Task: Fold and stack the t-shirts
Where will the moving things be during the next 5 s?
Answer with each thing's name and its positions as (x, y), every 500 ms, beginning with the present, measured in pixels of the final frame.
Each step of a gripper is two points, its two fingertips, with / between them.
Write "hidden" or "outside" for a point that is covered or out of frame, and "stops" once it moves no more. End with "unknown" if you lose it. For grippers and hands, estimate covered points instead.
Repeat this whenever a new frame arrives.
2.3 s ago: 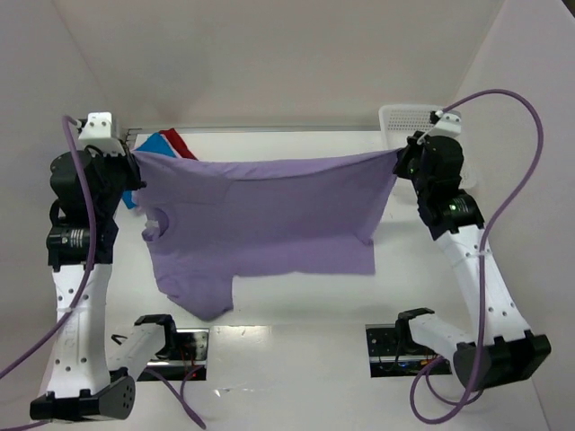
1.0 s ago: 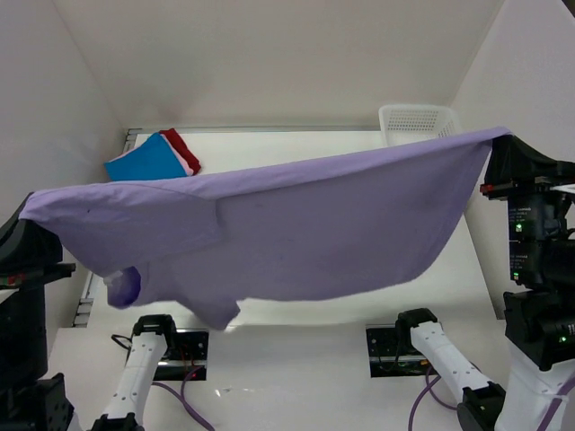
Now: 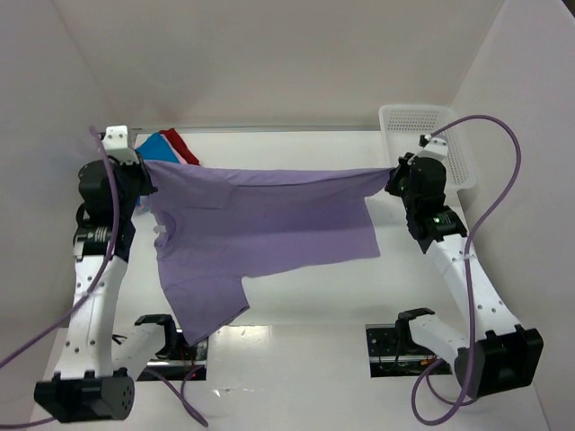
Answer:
purple t-shirt: (248, 232) (250, 229) (253, 208) (252, 204) stops
robot's left gripper: (148, 164)/(148, 164) (165, 156)/(165, 156) (161, 128)/(161, 128) (164, 125)/(164, 125) (164, 123)/(164, 123) (167, 123)/(167, 123) (168, 125)/(168, 125) stops
robot's right gripper: (393, 171)/(393, 171) (383, 161)/(383, 161) (367, 125)/(367, 125) (355, 126)/(355, 126) (356, 127)/(356, 127) (344, 123)/(357, 126) (331, 125)/(352, 127) (327, 125)/(348, 127) (325, 122)/(345, 127) (326, 127)/(344, 133) (326, 163)/(339, 166)

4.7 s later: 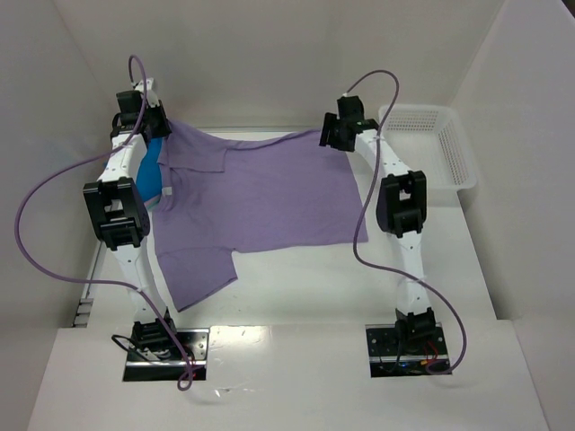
robot's left gripper: (171, 126)/(171, 126) (174, 128)/(174, 128) (177, 142)/(177, 142) (177, 142)/(177, 142) (177, 141)/(177, 141) (175, 140)/(175, 140) (177, 141)/(177, 141) (177, 141)/(177, 141) (166, 137)/(177, 135) (159, 130)/(179, 129) (168, 140)/(182, 138)
robot's right gripper: (321, 145)/(338, 149) (346, 192)/(346, 192) (349, 217)/(349, 217) (351, 226)/(351, 226) (347, 236)/(347, 236) (350, 253)/(350, 253) (337, 212)/(337, 212) (332, 184)/(332, 184) (333, 145)/(333, 145) stops

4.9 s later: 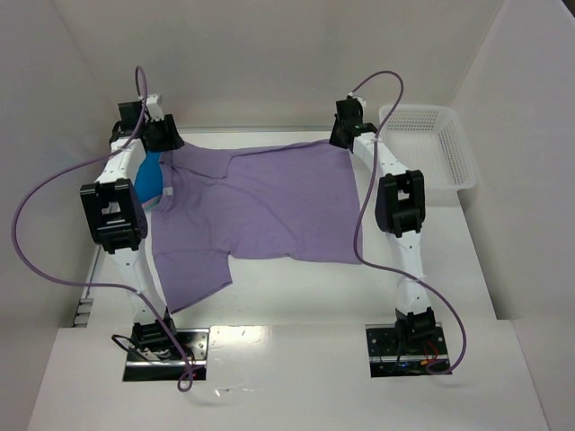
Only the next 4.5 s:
robot's left gripper: (170, 145)/(184, 143) (180, 152)/(190, 150) (170, 153)/(188, 149) (173, 153)/(182, 150) (180, 151)/(180, 151) (181, 146)/(181, 146) (181, 147)/(181, 147) (181, 148)/(181, 148) (182, 149)/(182, 149) (179, 142)/(179, 142)
robot's right gripper: (336, 142)/(336, 142) (337, 140)/(337, 140) (337, 141)/(337, 141) (336, 137)/(337, 137) (330, 136)/(349, 141) (334, 137)/(357, 144) (339, 137)/(358, 144) (337, 140)/(350, 144) (341, 142)/(342, 142) (342, 139)/(342, 139)

